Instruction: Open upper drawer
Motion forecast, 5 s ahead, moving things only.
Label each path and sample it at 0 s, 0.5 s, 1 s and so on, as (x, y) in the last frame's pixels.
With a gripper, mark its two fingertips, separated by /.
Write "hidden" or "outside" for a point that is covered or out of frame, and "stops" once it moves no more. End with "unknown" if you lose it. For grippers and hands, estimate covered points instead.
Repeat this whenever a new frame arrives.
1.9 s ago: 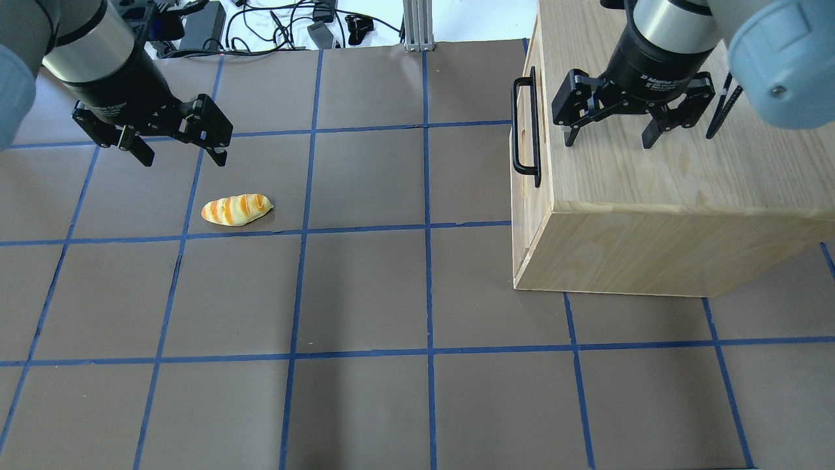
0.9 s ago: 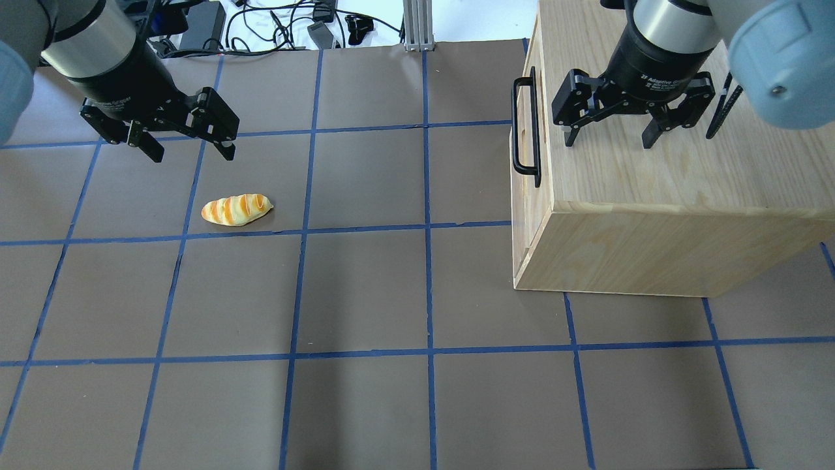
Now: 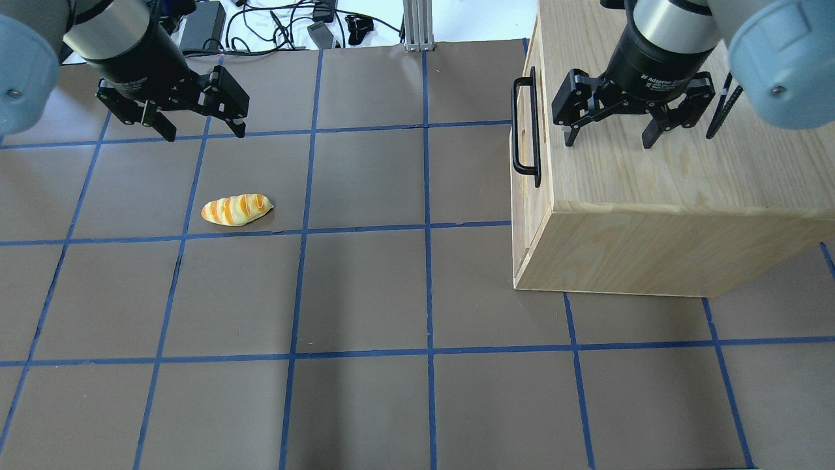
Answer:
robot's left gripper: (177, 136)/(241, 133) (246, 128)/(306, 119) (306, 116)/(365, 106) (361, 115)/(420, 104) (399, 121)/(457, 108) (429, 132)/(486, 117) (450, 137)/(506, 120) (460, 144)/(516, 127) (470, 149)/(526, 131) stops

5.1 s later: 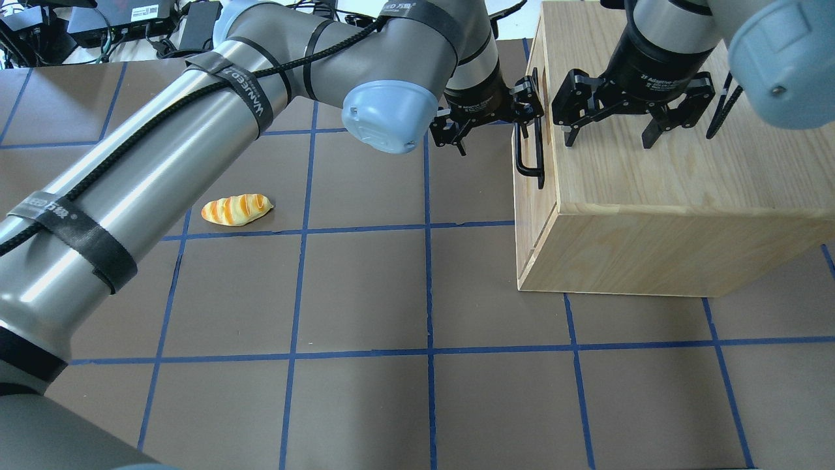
wooden upper drawer with black handle: (578, 129) (574, 129) (571, 129) (565, 129) (557, 129) (545, 129) (535, 129) (531, 129) stops
robot's left gripper: (466, 151)/(521, 135) (457, 150)/(512, 136) (449, 146)/(505, 133) (441, 144)/(498, 132) (432, 141)/(488, 130) (413, 134)/(469, 123) (399, 130)/(455, 121) (387, 126)/(443, 117) (376, 122)/(432, 113) (383, 121)/(439, 109) (390, 124)/(445, 111)

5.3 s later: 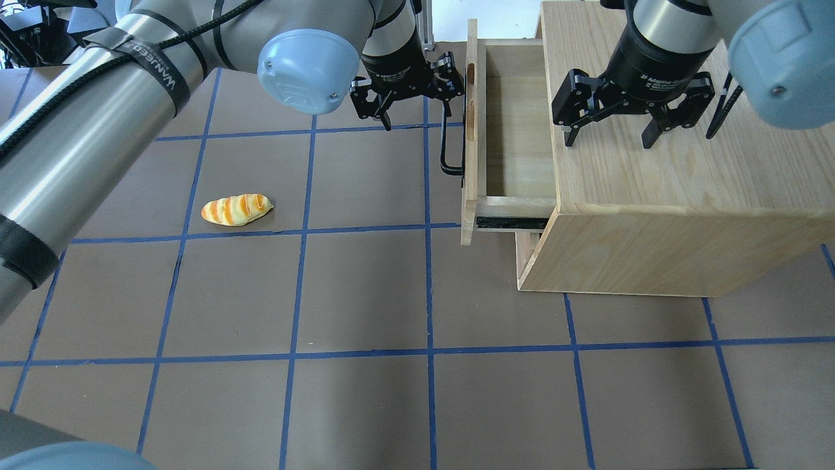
wooden upper drawer with black handle: (527, 129) (522, 129) (519, 129) (516, 129) (515, 129) (515, 129) (515, 129) (515, 129) (511, 129) (506, 129) (500, 129)
robot's left gripper: (391, 126)/(446, 113) (389, 128)/(444, 116) (380, 125)/(435, 114) (375, 123)/(430, 113) (373, 122)/(428, 113) (371, 121)/(427, 112) (375, 120)/(431, 110) (378, 124)/(433, 113) (373, 122)/(428, 113) (365, 120)/(421, 112) (357, 116)/(412, 109)

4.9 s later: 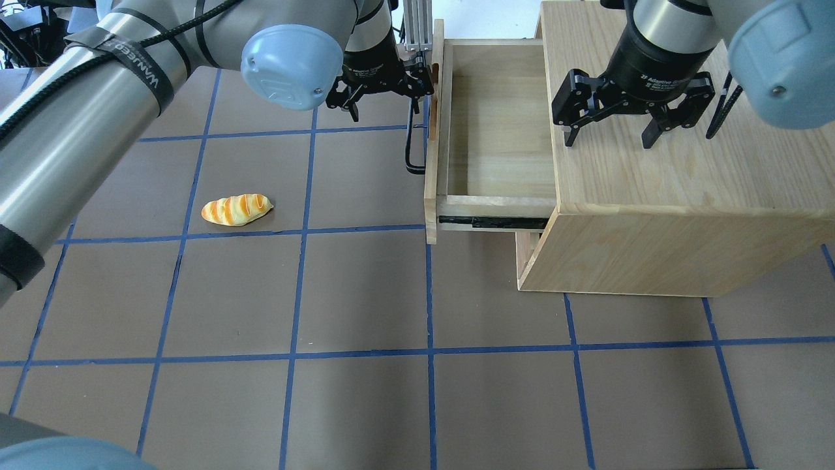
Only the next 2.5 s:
robot's left gripper: (359, 117)/(414, 109) (356, 116)/(411, 108) (350, 114)/(404, 107) (345, 111)/(401, 104) (309, 92)/(368, 84) (223, 78)/(287, 75)

